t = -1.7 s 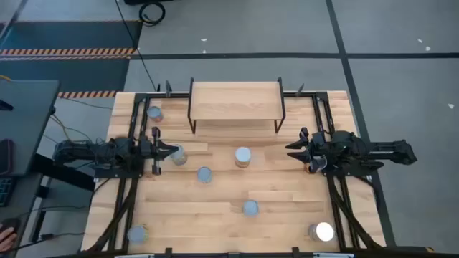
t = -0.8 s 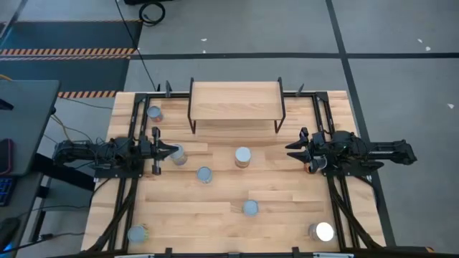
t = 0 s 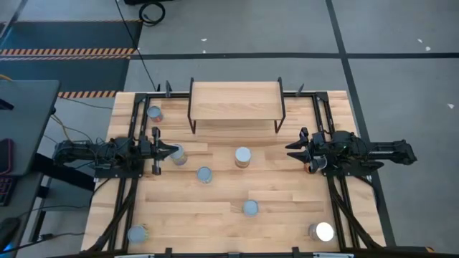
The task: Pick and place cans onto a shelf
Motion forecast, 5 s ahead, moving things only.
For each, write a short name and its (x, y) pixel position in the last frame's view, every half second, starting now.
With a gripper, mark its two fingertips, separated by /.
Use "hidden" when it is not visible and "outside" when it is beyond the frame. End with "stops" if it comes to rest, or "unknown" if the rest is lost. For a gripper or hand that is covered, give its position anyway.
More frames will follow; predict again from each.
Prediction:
orange-labelled can: (316, 164) (316, 164) (316, 164) (316, 164) (316, 164) (316, 164) (316, 164) (316, 164) (311, 164) (288, 161) (257, 123)
robot's right gripper: (286, 153)/(285, 147) (286, 153)/(285, 147) (290, 142)/(290, 136) (286, 138)/(286, 132) (288, 144)/(292, 141) (298, 153)/(309, 142) (308, 168)/(311, 150) (320, 170)/(321, 152) (317, 171)/(317, 156) (297, 172)/(296, 157) (259, 132)/(264, 117)

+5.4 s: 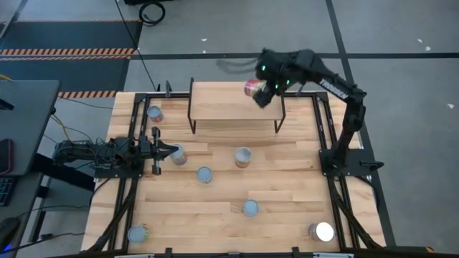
orange-labelled can: (256, 87) (265, 96) (270, 101) (274, 106) (271, 104) (269, 101) stops
robot's right gripper: (260, 100)/(271, 91) (264, 103)/(276, 101) (279, 112)/(291, 110) (272, 109)/(286, 107) (266, 99)/(280, 97) (264, 100)/(278, 93) (263, 100)/(275, 88) (251, 153)/(252, 135) (247, 166)/(243, 148) (245, 162)/(240, 145) (244, 160)/(239, 143)

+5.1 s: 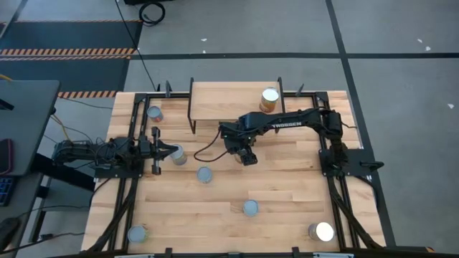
orange-labelled can: (242, 154) (234, 148) (243, 105) (259, 80) (266, 83) (266, 88) (269, 83) stops
robot's right gripper: (244, 160)/(240, 144) (240, 160)/(240, 148) (231, 107)/(242, 97) (259, 76)/(273, 73) (262, 88)/(275, 86) (261, 89)/(275, 89) (263, 86)/(277, 85) (262, 85)/(277, 85) (264, 82)/(279, 80) (251, 115)/(261, 100) (256, 211)/(250, 187)

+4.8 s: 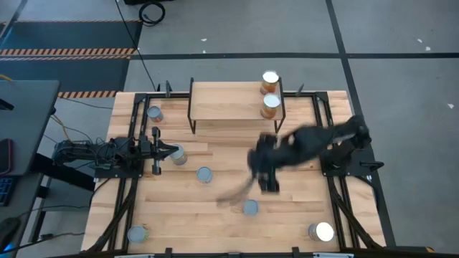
blue-labelled can: (321, 231) (321, 231) hidden (321, 231) (321, 231) (320, 231) (250, 178) (244, 118) (245, 107) (248, 98) (249, 93)
robot's left gripper: (179, 148)/(179, 149) (179, 148)/(179, 149) (179, 148)/(179, 150) (179, 148)/(179, 149) (179, 148)/(179, 149) (179, 148)/(179, 149) (179, 148)/(179, 149) (179, 148)/(179, 149) (177, 145)/(176, 146) (167, 133)/(166, 134) (163, 117)/(163, 121)
robot's right gripper: (255, 180)/(255, 157) (274, 235)/(268, 211) (327, 245)/(322, 220) (330, 242)/(328, 219) (329, 244)/(323, 221) (323, 238)/(317, 219) (252, 183)/(257, 167) (237, 125)/(248, 115) (239, 108)/(252, 100) (239, 97)/(252, 89) (240, 89)/(252, 80)

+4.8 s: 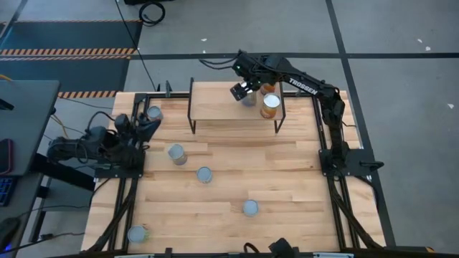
blue-labelled can: (249, 95) (248, 91) (247, 87) (247, 84) stops
blue-labelled can: (178, 154) (178, 154) (178, 154) (178, 154) (178, 154) (178, 154) (178, 154) (178, 154) (199, 159) (211, 161) (214, 161)
robot's left gripper: (161, 120)/(161, 122) (172, 122)/(173, 128) (174, 123)/(174, 128) (175, 124)/(175, 132) (176, 127)/(176, 135) (176, 135)/(178, 143) (169, 143)/(171, 151) (166, 148)/(172, 160) (190, 151)/(193, 165) (210, 149)/(213, 163) (187, 128)/(192, 141)
robot's right gripper: (240, 92)/(253, 84) (240, 86)/(252, 77) (239, 82)/(252, 74) (238, 83)/(251, 75) (240, 81)/(254, 72) (242, 79)/(257, 71) (240, 90)/(255, 78) (237, 102)/(251, 89) (240, 112)/(251, 96) (243, 149)/(244, 129) (223, 170)/(220, 151)

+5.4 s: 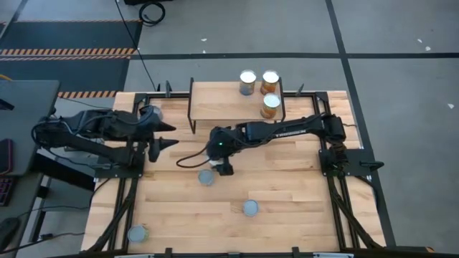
blue-labelled can: (217, 161) (217, 161) (222, 144) (232, 121) (246, 101) stops
short silver can: (206, 178) (206, 178) (206, 178) (206, 178) (206, 178) (206, 178) (206, 178) (206, 178) (206, 178) (207, 177) (214, 172)
robot's left gripper: (176, 129)/(178, 141) (175, 136)/(176, 148) (172, 129)/(175, 141) (173, 118)/(174, 131) (181, 120)/(183, 133) (186, 128)/(187, 141) (189, 139)/(189, 154) (196, 160)/(198, 174) (192, 174)/(194, 189) (195, 178)/(197, 192) (209, 169)/(212, 183)
robot's right gripper: (213, 168)/(210, 149) (212, 166)/(211, 149) (217, 164)/(217, 151) (230, 118)/(236, 104) (241, 104)/(250, 94) (241, 106)/(252, 95) (239, 98)/(251, 86) (245, 144)/(250, 125) (265, 182)/(266, 161) (276, 199)/(276, 176) (275, 195)/(275, 172)

